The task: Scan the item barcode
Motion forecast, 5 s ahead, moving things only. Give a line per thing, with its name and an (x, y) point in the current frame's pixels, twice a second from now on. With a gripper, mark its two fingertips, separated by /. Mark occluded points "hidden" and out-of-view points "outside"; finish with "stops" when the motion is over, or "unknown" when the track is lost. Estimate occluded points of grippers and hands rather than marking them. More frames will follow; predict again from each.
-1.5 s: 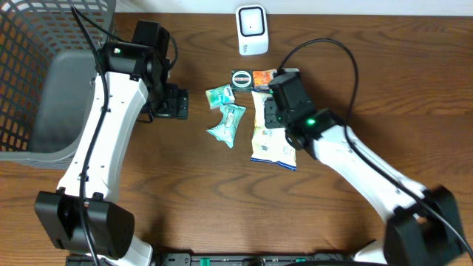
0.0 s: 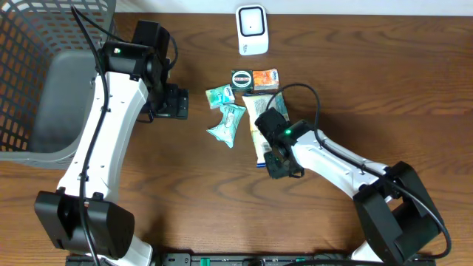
yellow and white snack bag: (270, 129) (271, 131) (273, 132) (274, 133) (274, 134) (275, 135) (275, 135) (276, 135) (273, 135) (269, 135) (271, 119)
robot's right gripper: (279, 171)/(289, 168) (275, 123)/(278, 123) (275, 139)/(276, 139) (268, 119)/(277, 118) (260, 116)/(268, 114) (274, 111)/(289, 109) (282, 123)/(318, 121) (278, 135)/(307, 138) (274, 139)/(298, 144) (274, 139)/(274, 139) (283, 117)/(283, 117)

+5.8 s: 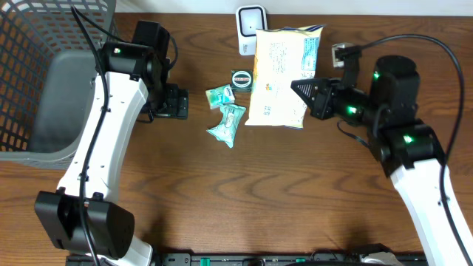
yellow and white snack bag: (283, 77) (274, 83) (271, 85) (272, 87) (297, 96) (334, 105) (308, 112) (317, 109) (333, 107) (327, 120) (323, 130)
robot's right gripper: (294, 83)/(295, 83) (283, 91)/(283, 90) (281, 91)/(281, 91) (280, 91)/(281, 91) (291, 97)/(291, 97) (354, 109)/(354, 109) (337, 122)/(339, 121) (325, 116)/(325, 116) (347, 106)/(347, 106) (325, 128)/(335, 120) (284, 135)/(302, 120)

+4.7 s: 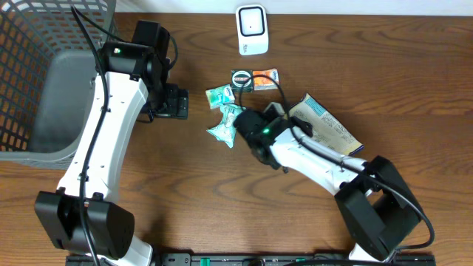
yellow and white snack bag: (323, 130) (323, 131) (324, 132) (324, 130) (289, 130) (265, 144) (284, 154) (288, 155) (287, 152) (271, 107) (246, 37)
robot's right gripper: (302, 135)/(310, 127) (283, 136)/(308, 119) (292, 134)/(321, 122) (317, 126)/(317, 126) (270, 118)/(270, 118) (256, 138)/(256, 138) (294, 130)/(312, 134) (278, 141)/(305, 137) (284, 152)/(284, 152) (265, 100)/(265, 100) (249, 27)/(249, 27)

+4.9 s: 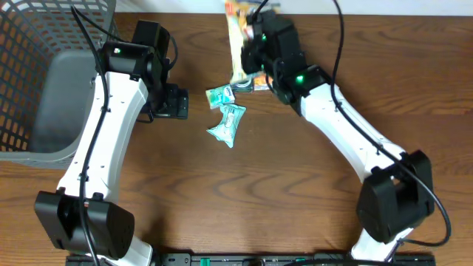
yellow and white snack bag: (245, 38) (253, 30) (262, 22) (306, 34) (349, 47) (392, 61) stops
small orange packet: (265, 79) (265, 79) (265, 79) (265, 79) (265, 79) (265, 79) (265, 79) (265, 79) (266, 81) (271, 90) (283, 103)
robot's right gripper: (247, 40)/(247, 40) (250, 8)/(250, 8) (265, 14)/(265, 14) (372, 13)/(372, 13) (402, 47)/(420, 50) (339, 49)/(361, 54) (274, 73)/(284, 73) (258, 75)/(271, 81) (259, 78)/(269, 85) (274, 96)/(274, 96) (286, 108)/(298, 109)

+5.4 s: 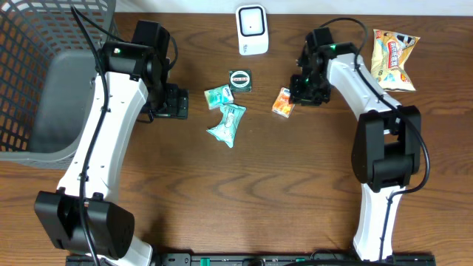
small orange packet: (284, 103) (281, 103) (274, 104) (257, 126) (255, 133) (255, 133) (259, 144) (268, 165) (268, 166) (263, 155) (255, 136)
robot's right gripper: (291, 101)/(301, 102) (286, 108)/(290, 109) (283, 109)/(283, 109) (270, 100)/(270, 100) (272, 116)/(276, 115) (251, 102)/(262, 95) (258, 132)/(268, 125) (271, 151)/(288, 140) (261, 164)/(275, 146) (268, 166)/(269, 165) (255, 138)/(255, 138)

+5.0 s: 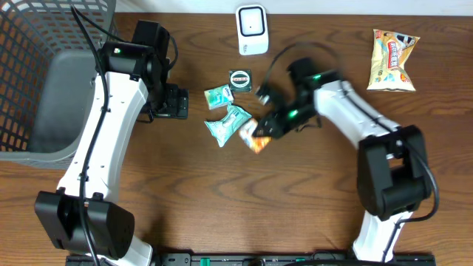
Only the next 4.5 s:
small orange packet: (255, 135) (269, 103) (277, 85) (277, 84) (275, 84) (272, 87) (268, 85) (269, 73) hidden hidden
robot's right gripper: (255, 134)/(255, 134) (269, 102)/(269, 102) (276, 84)/(276, 84) (276, 83)/(276, 83) (275, 83)/(275, 83) (272, 85)/(272, 85) (272, 100)/(272, 100) (274, 38)/(274, 38) (269, 1)/(269, 1) (254, 19)/(254, 19)

